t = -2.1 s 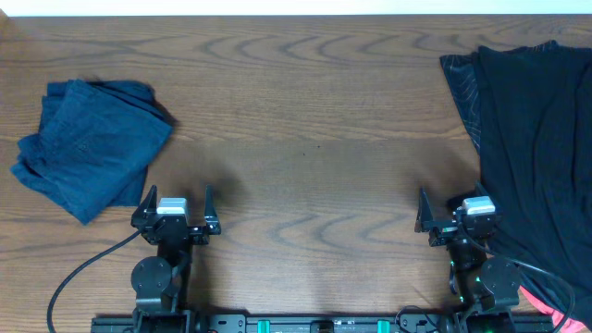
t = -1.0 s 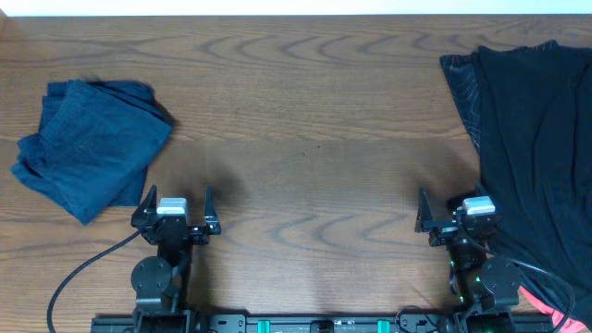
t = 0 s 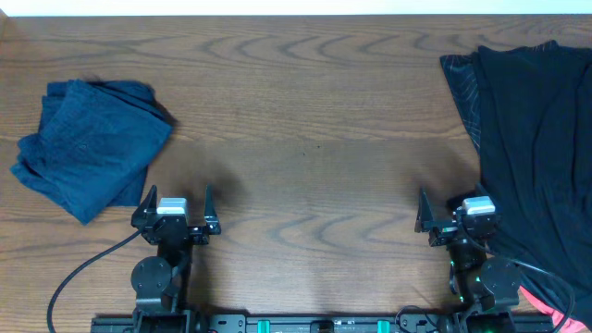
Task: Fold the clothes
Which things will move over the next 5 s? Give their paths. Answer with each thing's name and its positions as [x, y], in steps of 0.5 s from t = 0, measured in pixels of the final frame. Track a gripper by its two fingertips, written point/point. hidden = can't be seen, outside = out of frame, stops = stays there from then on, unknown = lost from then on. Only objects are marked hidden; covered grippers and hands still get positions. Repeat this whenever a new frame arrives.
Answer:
black t-shirt: [540, 166] [540, 166] [540, 166] [540, 166] [540, 166] [540, 166] [540, 166] [540, 166] [540, 166] [538, 165] [520, 154]
robot's right gripper: [422, 189]/[474, 182] [422, 189]/[474, 182] [422, 189]/[474, 182] [422, 188]/[474, 182] [429, 190]/[481, 188] [449, 193]/[504, 197] [445, 193]/[496, 197] [445, 217]/[493, 219] [466, 217]/[483, 219] [475, 215]/[475, 215] [426, 115]/[426, 115]

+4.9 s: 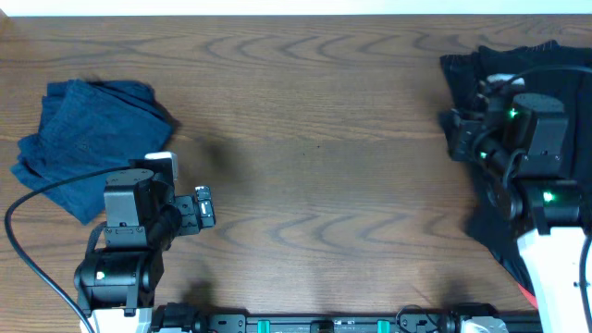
black t-shirt: [531, 157] [475, 141] [470, 141] [468, 142] [468, 142] [468, 142] [456, 139] [392, 125] [322, 109] stops
robot's left gripper: [158, 194]/[208, 190] [158, 194]/[208, 190] [161, 192]/[210, 189] [184, 166]/[227, 158] [275, 150]/[311, 151] [316, 152]/[349, 155] [333, 146]/[334, 146] [245, 75]/[246, 74] [219, 126]/[246, 104] [259, 192]/[294, 178] [277, 191]/[278, 190]
robot's right gripper: [456, 114]/[456, 114] [324, 142]/[324, 142] [282, 141]/[306, 129] [412, 146]/[464, 148] [460, 159]/[511, 177] [459, 166]/[510, 184] [459, 168]/[510, 186] stops

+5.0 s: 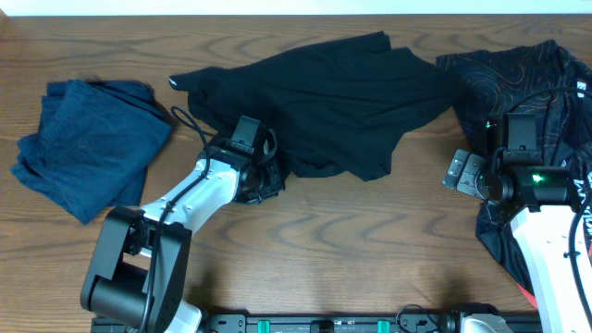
black t-shirt: [320, 109] [304, 117] [301, 118] [301, 118] [301, 118] [301, 118] [301, 118] [295, 126] [287, 135] stops
robot's left gripper: [277, 191]/[278, 190] [222, 192]/[223, 192] [186, 206]/[222, 185] [234, 198]/[265, 185] [263, 203]/[291, 189] [268, 195]/[286, 186] [273, 187]/[274, 186] [260, 221]/[261, 221] [212, 222]/[215, 221] [204, 229]/[224, 220] [211, 221]/[236, 207]
robot's right gripper: [459, 171]/[510, 189] [459, 167]/[510, 186] [456, 168]/[507, 186] [447, 166]/[497, 181] [447, 167]/[497, 183] [446, 166]/[496, 181] [443, 168]/[492, 182] [427, 157]/[472, 166] [413, 148]/[452, 158] [405, 145]/[441, 154] [423, 140]/[423, 140]

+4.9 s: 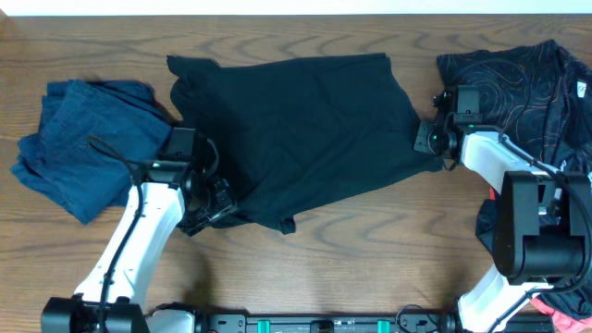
black t-shirt: [287, 136] [287, 136] [287, 136] [287, 136] [287, 136] [287, 136] [287, 136] [296, 133] [335, 155] [342, 128] [340, 88]
robot's left gripper: [208, 221]/[234, 207] [228, 233]/[251, 217] [231, 235]/[253, 218] [228, 235]/[249, 217] [231, 231]/[241, 221] [236, 227]/[236, 226] [233, 233]/[233, 232] [215, 196]/[216, 196] [179, 147]/[180, 147] [169, 125]/[170, 125] [209, 23]/[210, 22]
robot's right gripper: [421, 139]/[426, 140] [423, 141]/[423, 141] [423, 142]/[423, 142] [423, 143]/[423, 143] [423, 143]/[423, 143] [423, 143]/[423, 143] [423, 143]/[423, 143] [461, 135]/[461, 135] [529, 124]/[529, 124] [547, 105]/[547, 105] [505, 44]/[505, 44]

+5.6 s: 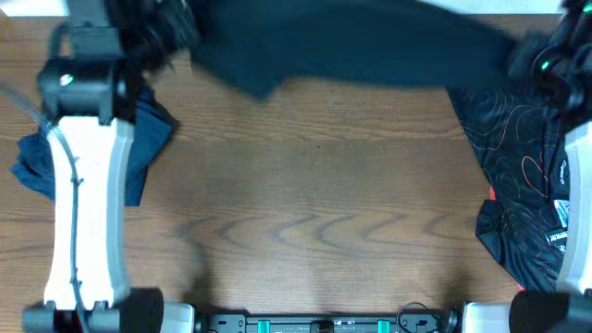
black t-shirt: [338, 39] [336, 93] [335, 148] [331, 145] [328, 131] [327, 127] stops
robot's left gripper: [195, 32]/[196, 32] [220, 181]/[221, 181] [217, 228]/[218, 228] [216, 191]/[217, 191] [216, 161]/[217, 161] [217, 146]/[217, 145] [218, 128]/[219, 128] [204, 141]/[238, 125] [201, 167]/[236, 151] [198, 180]/[230, 164] [192, 183]/[218, 166]
robot's right gripper: [520, 60]/[520, 60] [483, 169]/[483, 169] [481, 210]/[481, 210] [482, 185]/[482, 185] [485, 153]/[485, 153] [482, 143]/[482, 143] [475, 137]/[475, 137] [457, 128]/[482, 138] [448, 151]/[479, 166] [453, 157]/[483, 171] [456, 161]/[478, 171]

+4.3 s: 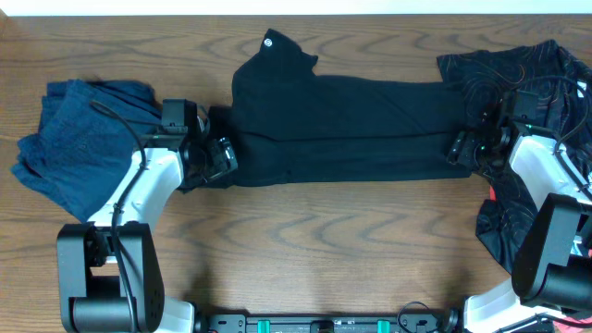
black t-shirt: [327, 124] [327, 124] [327, 124] [326, 124] [324, 126] [319, 129] [314, 131] stops
robot's left gripper: [201, 177]/[235, 162] [195, 177]/[216, 165] [189, 184]/[208, 167] [199, 182]/[200, 181] [186, 188]/[186, 188] [175, 194]/[176, 192] [168, 180]/[181, 170] [169, 180]/[182, 169] [170, 181]/[184, 171] [170, 181]/[184, 171] [172, 164]/[186, 155]
robot's right gripper: [452, 155]/[484, 170] [456, 161]/[478, 172] [456, 161]/[478, 171] [456, 161]/[478, 171] [456, 161]/[478, 171] [450, 160]/[472, 170] [442, 149]/[462, 157] [441, 150]/[458, 156] [454, 144]/[454, 144] [456, 123]/[464, 126] [449, 161]/[457, 164]

